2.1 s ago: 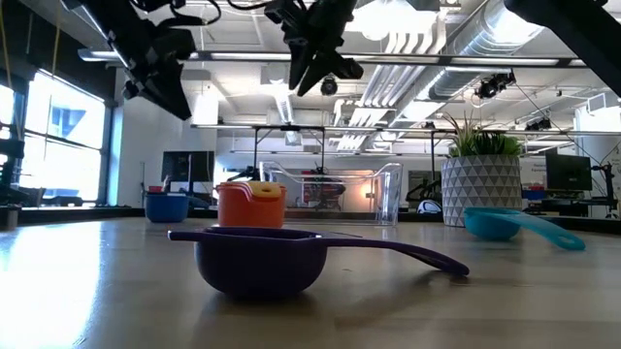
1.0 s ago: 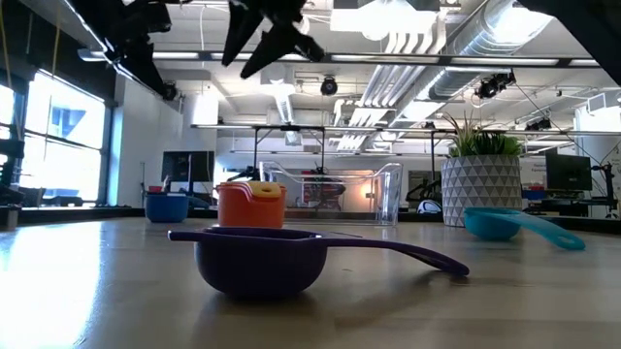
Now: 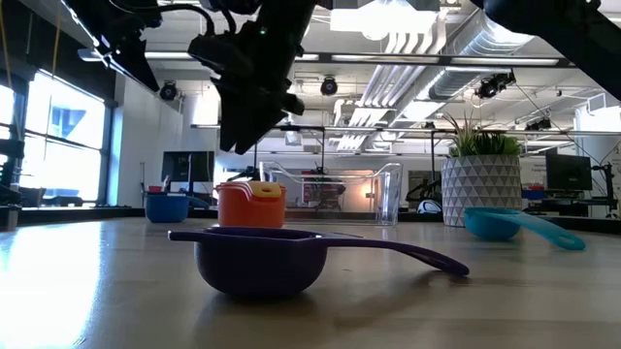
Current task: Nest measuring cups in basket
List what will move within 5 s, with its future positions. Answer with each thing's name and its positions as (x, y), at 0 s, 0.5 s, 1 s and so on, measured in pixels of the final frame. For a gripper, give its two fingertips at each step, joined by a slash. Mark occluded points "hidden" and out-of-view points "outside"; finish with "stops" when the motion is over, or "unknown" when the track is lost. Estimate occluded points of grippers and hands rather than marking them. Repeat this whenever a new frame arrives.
yellow measuring cup: (255, 196) (255, 196) (256, 196) (257, 196) (262, 196) (266, 196) (264, 194) (259, 178) (263, 154) (337, 167) (374, 207)
robot's right gripper: (226, 152)/(239, 155) (226, 176)/(239, 179) (231, 181)/(238, 183) (234, 185)/(241, 187) (241, 192)/(242, 192) (242, 185)/(242, 185) (245, 184)/(245, 184) (247, 168)/(247, 168) (259, 130)/(259, 130) (325, 147)/(325, 147) (361, 187)/(361, 187)

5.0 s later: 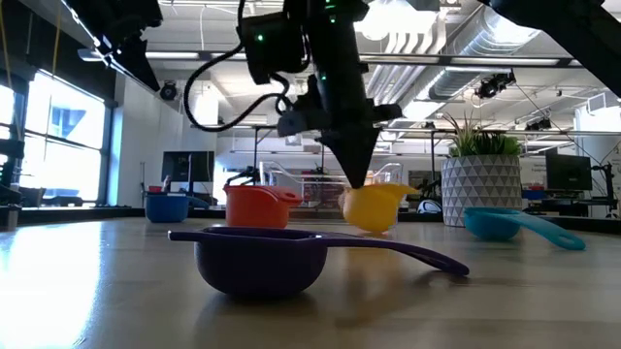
blue measuring cup: (169, 207) (169, 207) (169, 207) (169, 207) (169, 207) (169, 207) (169, 207) (168, 202) (162, 176) (157, 149) (175, 128)
robot's left gripper: (158, 90)/(159, 90) (159, 91)/(159, 90) (159, 91)/(159, 90) (164, 107)/(165, 106) (166, 140)/(173, 139) (154, 176)/(163, 177) (150, 198)/(159, 200) (157, 203)/(158, 203) (149, 188)/(149, 188) (155, 143)/(155, 143) (198, 117)/(198, 117)
robot's right gripper: (361, 187)/(361, 187) (359, 195)/(359, 195) (350, 197)/(359, 195) (310, 129)/(321, 130) (335, 83)/(343, 84) (343, 82)/(350, 83) stops

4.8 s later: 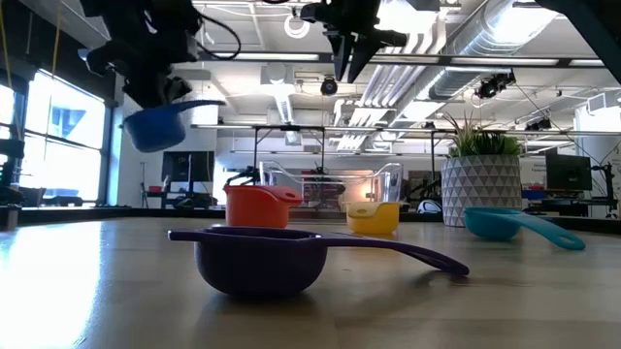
blue measuring cup: (158, 127) (209, 129) (256, 133) (253, 156) (251, 174) (251, 187) (252, 199) stops
robot's left gripper: (172, 128)/(172, 128) (239, 111)/(238, 112) (273, 122)/(273, 122) (273, 149)/(273, 149) (271, 168)/(271, 168) (274, 169)/(270, 170) (276, 169)/(268, 172) (241, 169)/(235, 171) (207, 140)/(202, 140) (177, 105)/(173, 105) (157, 89)/(153, 88)
robot's right gripper: (339, 81)/(349, 83) (339, 81)/(349, 83) (340, 81)/(349, 83) (340, 81)/(349, 83) (340, 82)/(349, 83) (340, 82)/(349, 83) (338, 78)/(347, 80) (341, 77)/(351, 79) (342, 66)/(353, 69) (340, 46)/(354, 50) (333, 73)/(348, 76)

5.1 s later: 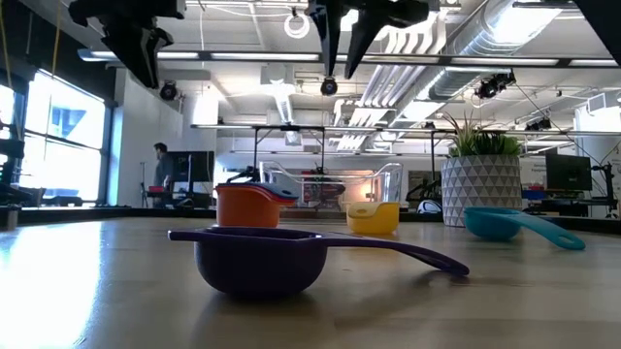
yellow measuring cup: (373, 217) (373, 217) (373, 217) (373, 217) (373, 217) (372, 217) (369, 217) (365, 209) (329, 177) (288, 152) (264, 154)
robot's right gripper: (332, 77)/(347, 80) (330, 122)/(344, 122) (333, 164)/(346, 162) (335, 179)/(347, 176) (336, 188)/(349, 185) (340, 208)/(353, 204) (341, 214)/(354, 210) (348, 212)/(348, 212) (336, 164)/(336, 164) (247, 130)/(247, 130) (246, 136)/(246, 136)

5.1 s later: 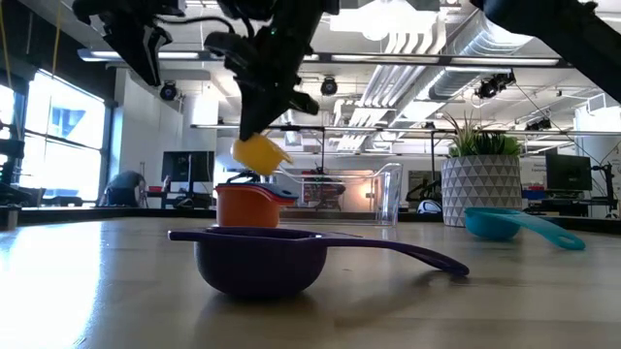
yellow measuring cup: (259, 154) (259, 168) (260, 182) (260, 193) stops
robot's left gripper: (159, 86)/(155, 85) (158, 86)/(155, 85) (158, 86)/(155, 85) (158, 86)/(155, 85) (157, 86)/(154, 85) (157, 86)/(154, 85) (148, 75)/(145, 71) (103, 107)/(99, 102) (124, 112)/(121, 105) (162, 88)/(159, 79) (163, 87)/(161, 78)
robot's right gripper: (246, 141)/(246, 141) (246, 157)/(247, 157) (244, 156)/(252, 159) (301, 165)/(310, 165) (303, 186)/(313, 185) (301, 188)/(310, 188) (308, 186)/(318, 186) (318, 174)/(328, 174) (330, 116)/(337, 117) (357, 50)/(362, 53) (375, 7)/(380, 10)

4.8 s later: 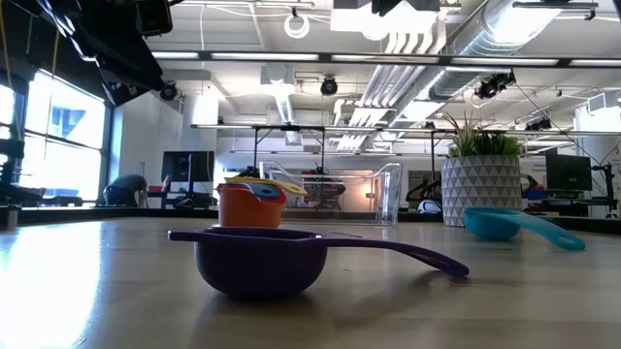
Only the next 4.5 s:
robot's left gripper: (163, 87)/(161, 78) (163, 87)/(161, 78) (161, 86)/(159, 77) (174, 73)/(172, 63) (190, 70)/(188, 60) (191, 71)/(190, 62) (186, 111)/(186, 103) (204, 165)/(205, 160) (226, 197)/(228, 193) (237, 214)/(240, 211)
robot's right gripper: (374, 15)/(380, 18) (376, 0)/(380, 3) outside/(379, 0) (378, 5)/(382, 8) (385, 10)/(388, 13) (419, 48)/(423, 52) (385, 78)/(390, 85) (351, 122)/(356, 129) (326, 164)/(333, 170) (313, 190)/(321, 196)

